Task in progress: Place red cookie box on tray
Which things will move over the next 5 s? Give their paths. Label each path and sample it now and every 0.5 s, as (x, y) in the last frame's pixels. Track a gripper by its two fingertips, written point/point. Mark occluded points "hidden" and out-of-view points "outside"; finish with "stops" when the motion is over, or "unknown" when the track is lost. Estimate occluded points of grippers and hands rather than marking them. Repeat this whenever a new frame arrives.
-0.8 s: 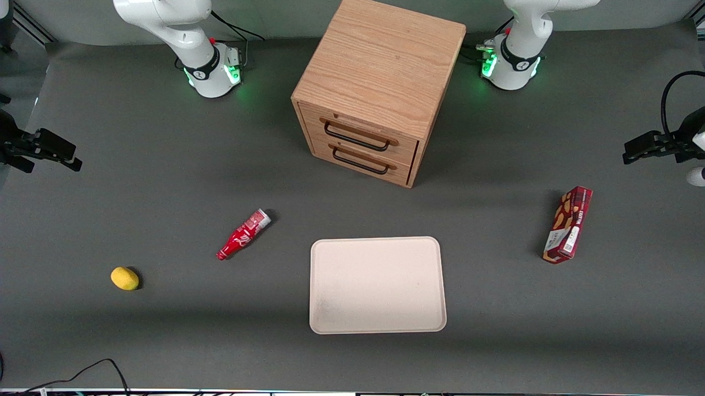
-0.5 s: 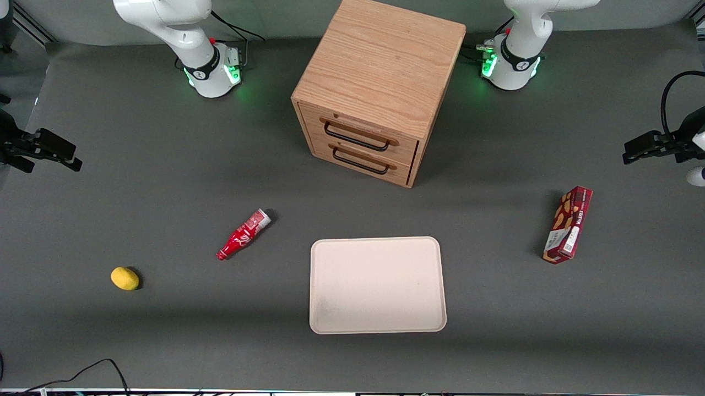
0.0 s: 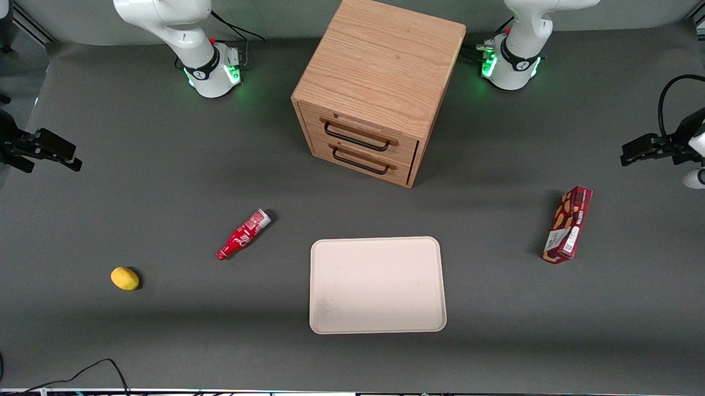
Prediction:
red cookie box: (567, 225) (567, 225) (567, 225) (567, 225) (568, 225) (569, 225) (572, 225) (600, 214) (616, 199) (529, 214) (439, 249)
gripper: (623, 162)/(671, 161) (597, 198)/(640, 198) (566, 213)/(602, 218) (558, 225)/(590, 234) (558, 226)/(585, 234) (567, 230)/(571, 231) (569, 231)/(571, 232) (593, 224)/(596, 224) (626, 203)/(630, 204) (533, 218)/(537, 218) (437, 259)/(440, 259)

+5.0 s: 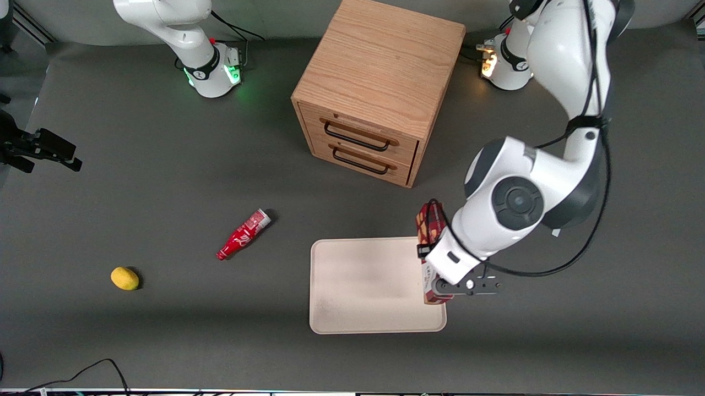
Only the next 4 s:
red cookie box: (434, 252) (419, 271) (424, 273) stops
gripper: (434, 261)/(438, 261) (419, 278)/(422, 277) (428, 280)/(430, 280) (422, 282)/(433, 282) (417, 278)/(449, 276) (458, 262)/(496, 260) (551, 221)/(593, 221) (637, 184)/(684, 185) (632, 181)/(680, 183)

